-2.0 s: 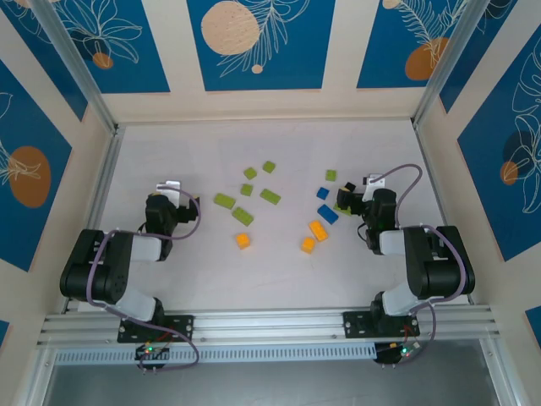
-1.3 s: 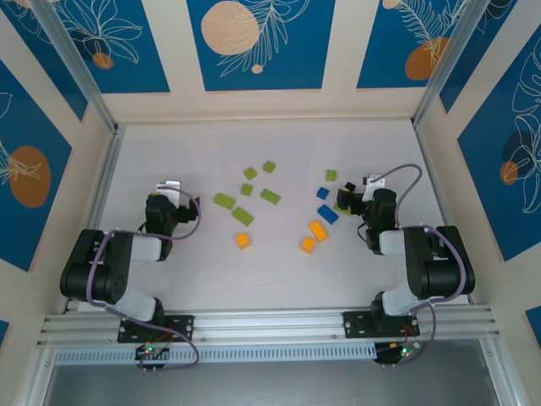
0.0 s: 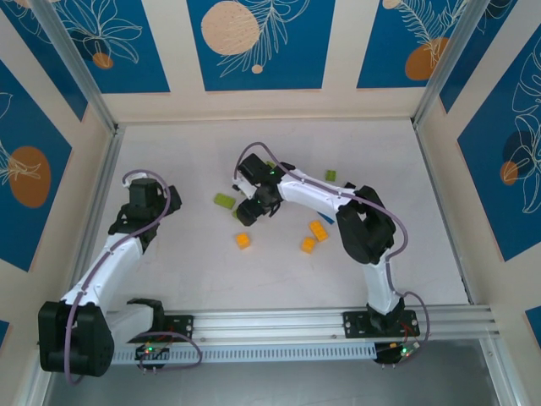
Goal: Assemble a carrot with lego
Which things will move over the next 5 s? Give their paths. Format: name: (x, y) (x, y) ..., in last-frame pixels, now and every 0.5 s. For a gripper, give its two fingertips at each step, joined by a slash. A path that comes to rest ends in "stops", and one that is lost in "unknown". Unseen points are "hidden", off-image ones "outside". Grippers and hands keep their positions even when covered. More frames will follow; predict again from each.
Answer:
long green lego brick: (243, 216) (243, 216) (243, 216) (245, 214) (252, 214) (249, 229) (247, 232) (245, 235) (243, 239) stops
robot's right gripper: (246, 219)/(261, 207) (241, 222)/(253, 208) (240, 221)/(248, 211) (242, 218)/(247, 212) (252, 213)/(259, 209) (244, 231)/(253, 228) (243, 237)/(251, 233) (242, 237)/(250, 233) (239, 239)/(248, 235) stops

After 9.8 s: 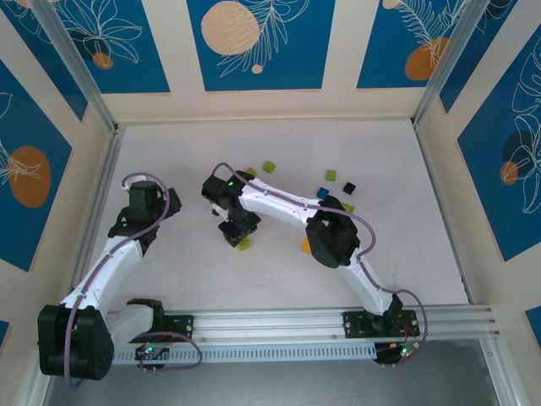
robot's left gripper: (139, 209)/(168, 196) (139, 209)/(168, 196) (138, 209)/(167, 196) (136, 208)/(165, 195) (136, 208)/(165, 195) (130, 213)/(159, 198) (129, 218)/(157, 202) (131, 217)/(159, 201) stops
robot's right gripper: (238, 243)/(245, 237) (238, 242)/(245, 236) (238, 241)/(245, 235) (238, 243)/(245, 236) (236, 245)/(249, 232) (228, 206)/(243, 193) (228, 203)/(239, 192) (218, 206)/(228, 196) stops

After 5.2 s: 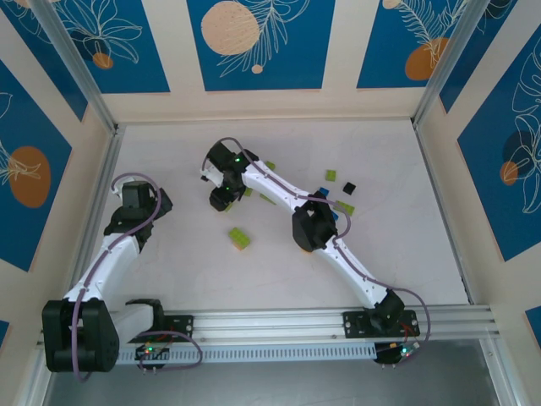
long green lego brick: (223, 202) (223, 202) (237, 199) (242, 226) (242, 233) (242, 236) stops
robot's right gripper: (218, 206)/(228, 196) (221, 207)/(227, 200) (237, 195)/(244, 190) (237, 229)/(245, 225) (238, 234)/(246, 230) (236, 235)/(244, 231) (239, 237)/(247, 232) (239, 234)/(248, 230) (237, 241)/(246, 237) stops

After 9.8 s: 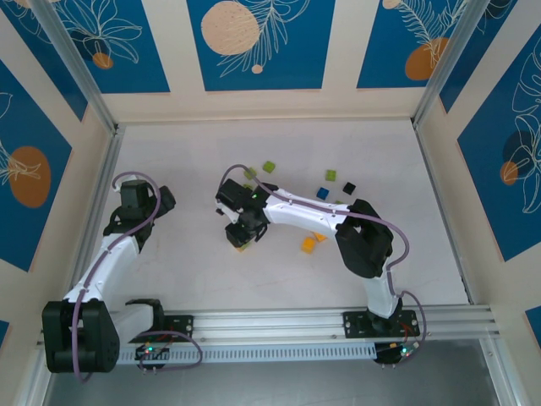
long green lego brick: (240, 240) (239, 241) (239, 241) (238, 242) (239, 243) (255, 255) (258, 259) stops
long green lego brick: (240, 239) (239, 239) (238, 240) (238, 240) (238, 241) (255, 254) stops
square orange lego block: (241, 245) (241, 245) (240, 246) (240, 246) (241, 248) (257, 260) hidden (257, 265) stops
robot's left gripper: (136, 211)/(163, 195) (136, 211)/(163, 195) (136, 211)/(163, 195) (136, 211)/(163, 195) (136, 211)/(163, 195) (136, 211)/(163, 195) (137, 210)/(164, 195) (144, 207)/(170, 193) (199, 184)/(224, 183) (222, 187)/(243, 192) (231, 187)/(249, 193)
robot's right gripper: (237, 241)/(244, 235) (237, 242)/(244, 236) (235, 243)/(242, 237) (237, 246)/(243, 239) (236, 244)/(242, 238) (255, 257)/(260, 249) (257, 265)/(263, 254) (250, 253)/(262, 234) (281, 183)/(302, 175) (290, 190)/(310, 185) (291, 192)/(309, 187)

